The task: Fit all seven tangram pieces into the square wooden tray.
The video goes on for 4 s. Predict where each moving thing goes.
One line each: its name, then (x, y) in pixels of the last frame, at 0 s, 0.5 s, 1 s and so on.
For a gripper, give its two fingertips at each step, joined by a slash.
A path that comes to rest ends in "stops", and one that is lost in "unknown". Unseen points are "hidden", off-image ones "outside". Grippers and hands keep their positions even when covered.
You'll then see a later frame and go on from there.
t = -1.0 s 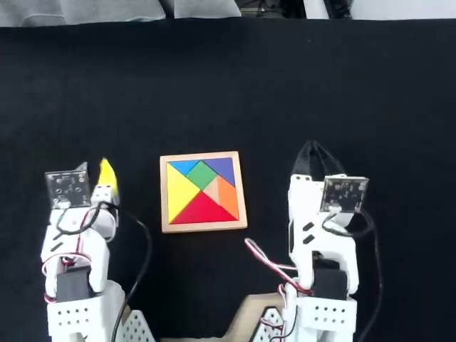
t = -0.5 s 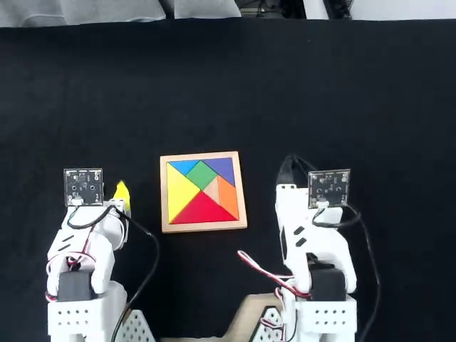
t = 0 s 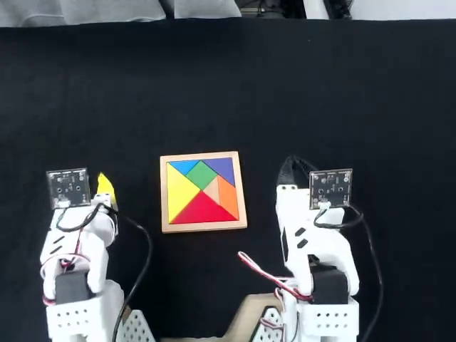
left gripper: (100, 172)/(84, 177) (116, 176)/(100, 179) (126, 202)/(111, 203) (128, 222)/(113, 222) (123, 223)/(107, 224) stops
right gripper: (290, 156)/(295, 156) (287, 157)/(293, 157) (282, 175)/(288, 174) (277, 206)/(283, 205) (277, 227)/(283, 225) stops

